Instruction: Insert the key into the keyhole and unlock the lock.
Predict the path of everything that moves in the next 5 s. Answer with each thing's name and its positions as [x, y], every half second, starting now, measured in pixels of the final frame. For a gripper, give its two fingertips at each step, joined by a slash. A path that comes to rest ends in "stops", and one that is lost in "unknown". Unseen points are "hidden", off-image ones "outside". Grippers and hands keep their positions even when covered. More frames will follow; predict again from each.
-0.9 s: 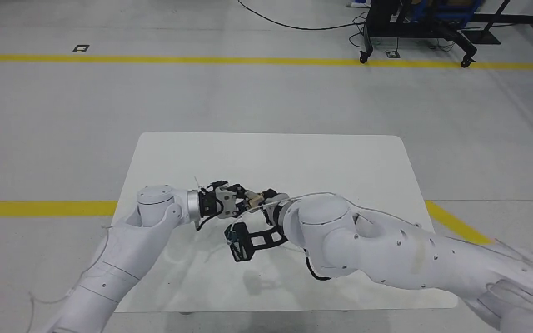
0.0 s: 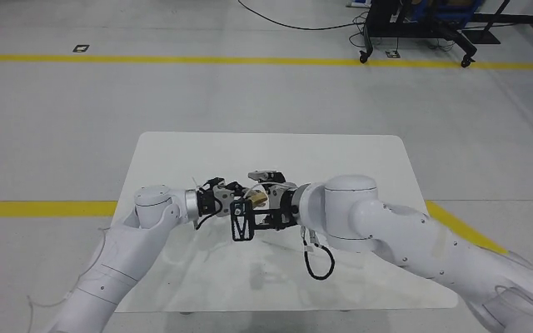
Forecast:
brass padlock: [256, 197] [255, 196] [255, 196] [252, 193] [248, 189] [247, 188] [247, 188] [248, 186] [252, 180] [253, 181] [266, 200]
small metal key: [261, 205] [262, 204] [262, 204] [259, 201] [256, 197] hidden hidden hidden [266, 186] [268, 186] [274, 210]
robot's left gripper: [262, 194]/[262, 194] [260, 193]/[260, 192] [261, 192]/[261, 192] [260, 192]/[260, 191] [253, 183]/[253, 182] [252, 183]/[252, 183] [251, 183]/[251, 183] [252, 183]/[252, 183] [248, 178]/[248, 178] stops
robot's right gripper: [261, 229]/[258, 168] [267, 235]/[269, 198] [262, 226]/[262, 225] [258, 215]/[258, 214] [252, 217]/[264, 178] [253, 213]/[264, 174] [252, 207]/[259, 181] [254, 193]/[255, 192] [263, 184]/[263, 184] [266, 186]/[267, 184] [296, 182]/[324, 155]

